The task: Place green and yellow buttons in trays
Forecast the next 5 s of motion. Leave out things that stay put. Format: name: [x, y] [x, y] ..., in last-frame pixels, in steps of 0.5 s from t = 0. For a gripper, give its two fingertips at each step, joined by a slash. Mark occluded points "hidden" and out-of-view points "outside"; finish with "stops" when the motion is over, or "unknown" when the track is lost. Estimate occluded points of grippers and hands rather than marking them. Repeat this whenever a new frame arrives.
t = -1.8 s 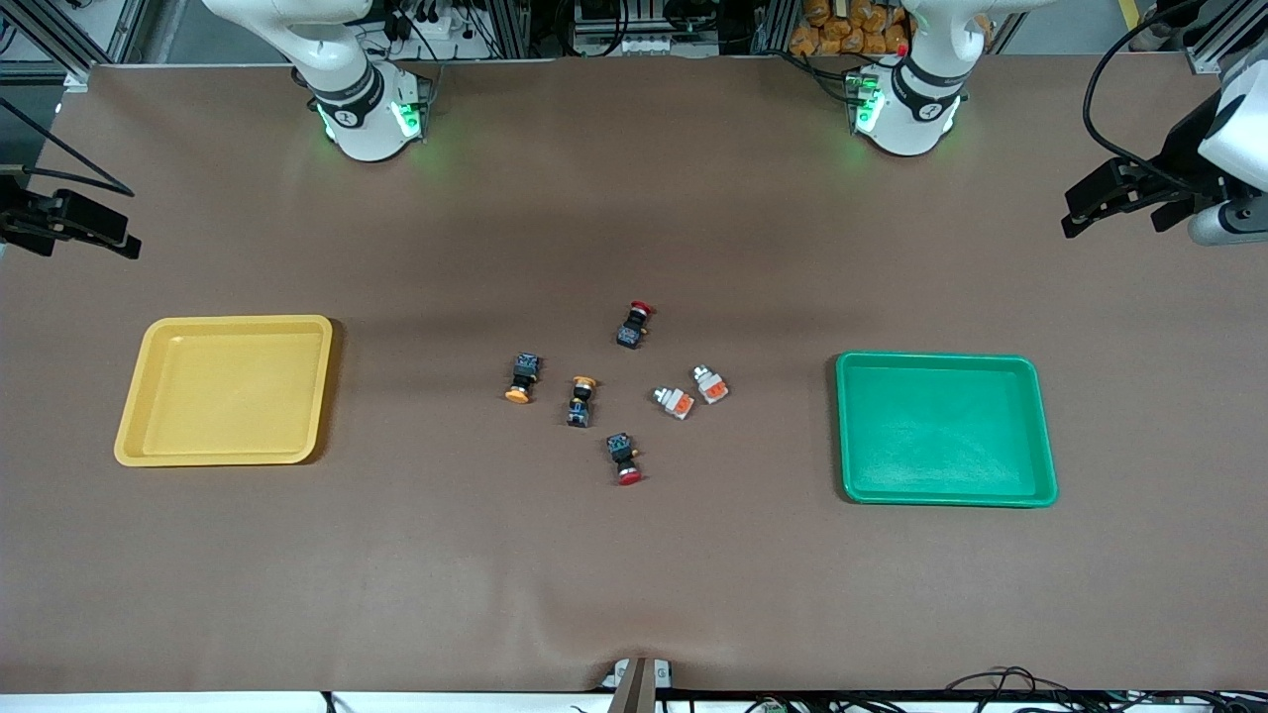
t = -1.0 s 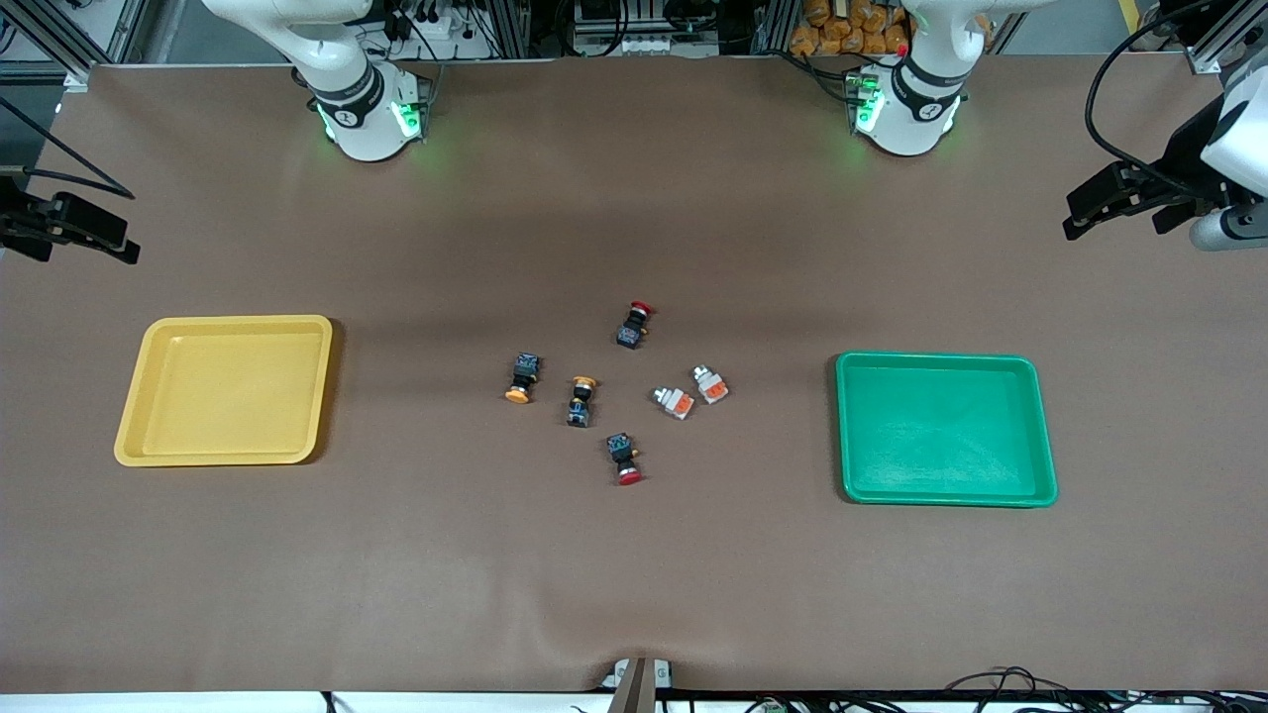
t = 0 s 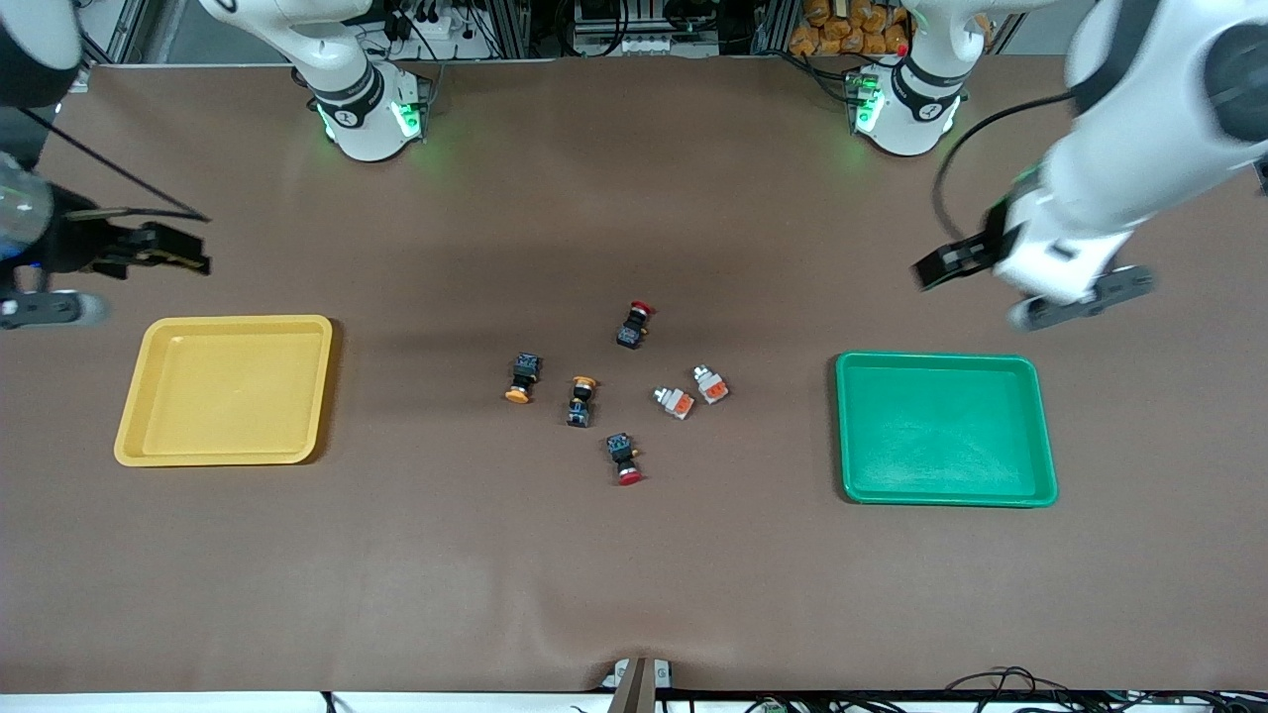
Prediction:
white and orange button: [709, 384] [709, 384] [709, 384] [709, 384] [709, 384] [709, 384] [709, 384] [714, 393] [757, 421] [828, 444] [905, 460]
robot's left gripper: [919, 287]/[986, 263] [810, 333]/[859, 298] [746, 365]/[787, 330] [704, 381]/[743, 348] [695, 396]/[730, 363] [697, 399]/[734, 368] [703, 396]/[728, 375] [710, 400]/[726, 386] [762, 437]/[778, 420] [823, 466]/[839, 447] [909, 485]/[927, 468]
robot's right gripper: [132, 270]/[208, 265] [162, 223]/[238, 214] [153, 282]/[227, 277] [275, 401]/[332, 396] [348, 449]/[404, 452] [267, 474]/[318, 488] [286, 458]/[330, 483] [434, 426]/[487, 441] [550, 404]/[602, 412] [548, 406]/[598, 414] [569, 412]/[596, 417]

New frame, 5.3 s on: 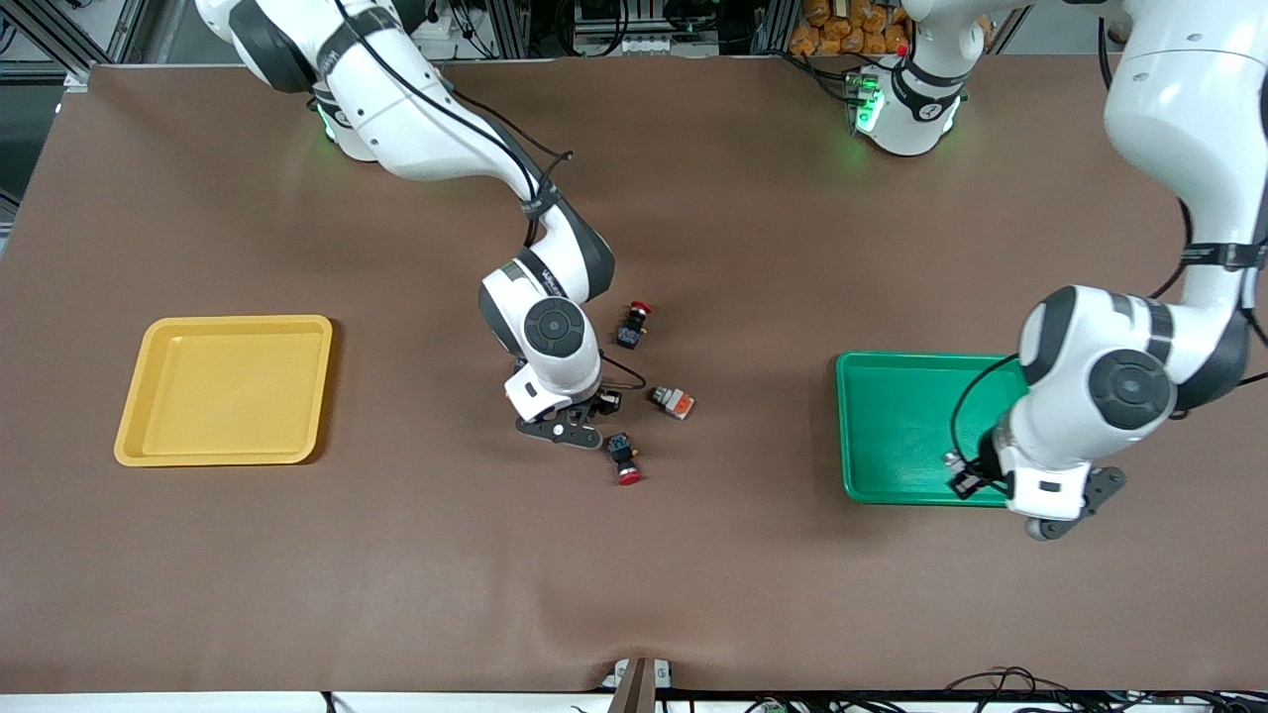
black button with yellow cap: [580, 402] [490, 419] [313, 429] [233, 421] [253, 403] [280, 388] [283, 388] hidden hidden [283, 388] [283, 388]
white and orange button: [961, 463] [1009, 458] [1018, 450] [1005, 441] [983, 430] [963, 432] [963, 432] hidden [963, 432] stops
robot's left gripper: [958, 487]/[978, 471] [1004, 479]/[1026, 467] [1010, 469]/[1033, 458] [995, 458]/[1017, 447] [972, 446]/[998, 433] [950, 465]/[996, 439] [920, 473]/[967, 445] [858, 464]/[903, 432] [798, 444]/[842, 410] [737, 431]/[776, 393] [702, 445]/[731, 403]
robot's right gripper: [572, 407]/[590, 411] [479, 432]/[500, 438] [310, 445]/[334, 443] [230, 449]/[252, 437] [257, 418]/[275, 408] [252, 407]/[290, 388] [278, 407]/[334, 396] [360, 397]/[414, 405] [420, 406]/[474, 417] [536, 394]/[586, 407] [511, 390]/[564, 394]

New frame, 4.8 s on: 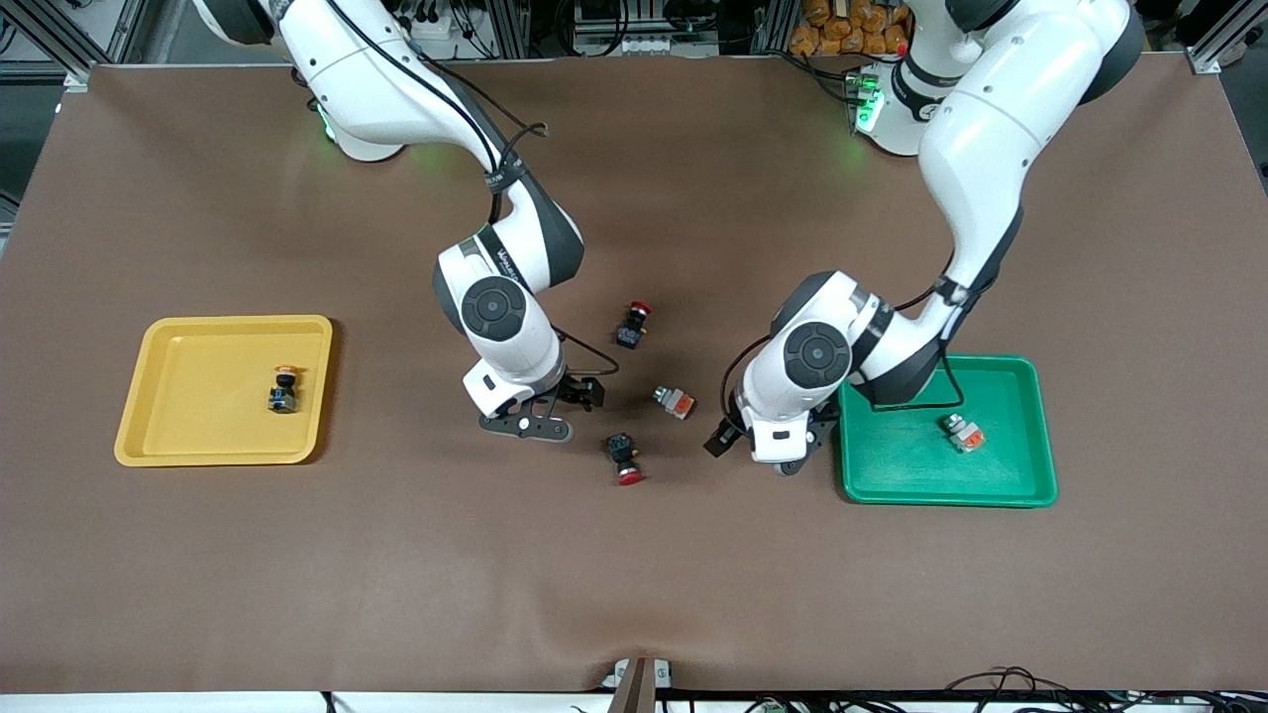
black button with yellow cap: hidden hidden hidden hidden hidden [258, 358] [244, 379] [225, 406] stops
white and orange button: [674, 402] [674, 402] [674, 402] [691, 404] [767, 414] [842, 424] [875, 432] [894, 439] stops
robot's left gripper: [716, 442]/[749, 401] [683, 434]/[710, 391] [667, 426]/[693, 383] [668, 420]/[688, 389] [705, 443]/[716, 424] [838, 448]/[853, 430] [888, 441]/[905, 425] [896, 458]/[927, 428] [966, 458]/[1012, 419] [1045, 389]/[1114, 359] [1072, 342]/[1148, 321]
robot's right gripper: [532, 398]/[585, 405] [503, 379]/[554, 384] [508, 374]/[550, 380] [516, 378]/[537, 381] [449, 375]/[474, 376] [296, 361]/[321, 358] [200, 365]/[221, 360] [178, 391]/[220, 377] [174, 383]/[229, 367] [139, 328]/[203, 324] [105, 259]/[181, 256]

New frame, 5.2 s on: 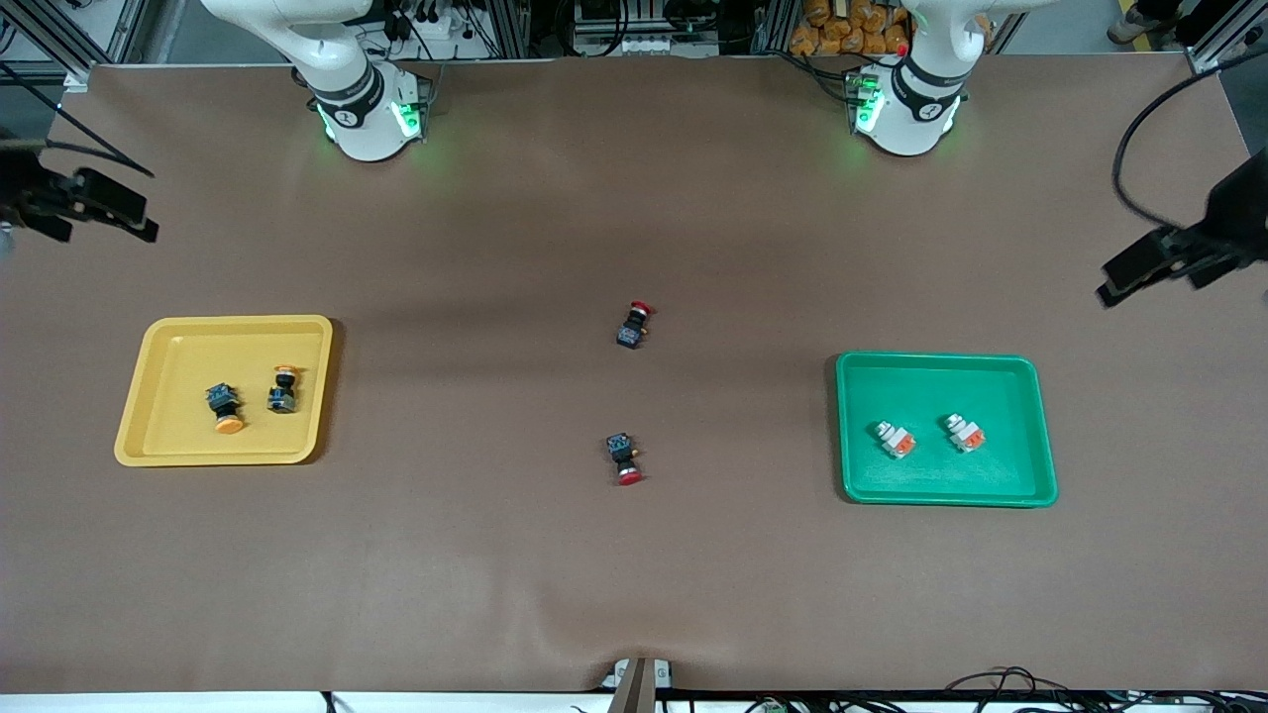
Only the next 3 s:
robot's left gripper: [1107, 301]/[1187, 283] [1158, 243]/[1244, 235] [1086, 234]/[1170, 233] [1087, 230]/[1172, 229] [1080, 225]/[1163, 223] [1064, 231]/[1147, 225] [1079, 232]/[1163, 225]

